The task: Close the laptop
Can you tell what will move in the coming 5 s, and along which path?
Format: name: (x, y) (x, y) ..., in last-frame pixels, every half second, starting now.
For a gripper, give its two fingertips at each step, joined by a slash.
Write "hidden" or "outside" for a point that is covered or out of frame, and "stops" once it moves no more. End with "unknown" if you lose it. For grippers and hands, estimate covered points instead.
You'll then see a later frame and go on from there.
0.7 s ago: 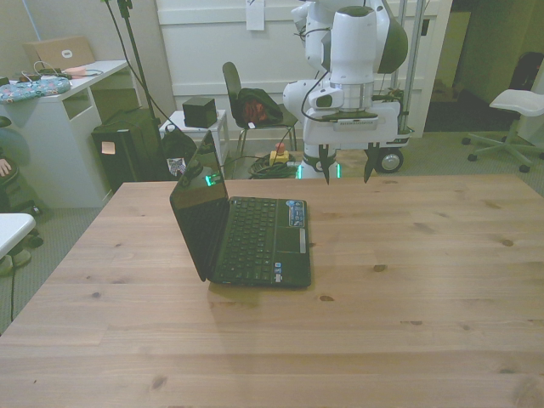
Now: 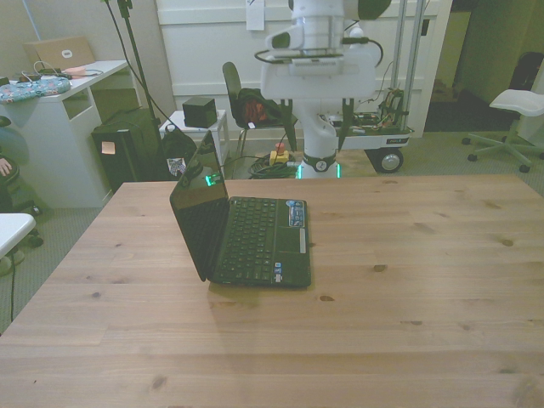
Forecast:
black laptop: (240, 224) (240, 224) (240, 224) (240, 224) (240, 224) (240, 224) (240, 224) (244, 226) (250, 229) (256, 234) (260, 239)
robot gripper: (295, 151)/(338, 150) (228, 117)/(272, 114) (177, 126)/(218, 124) (130, 146)/(167, 146) (132, 161)/(167, 162) (145, 171)/(174, 173) (160, 175)/(169, 175) (182, 181)/(185, 181) (205, 188)/(208, 188) (247, 211)/(251, 211) (279, 227)/(282, 227)

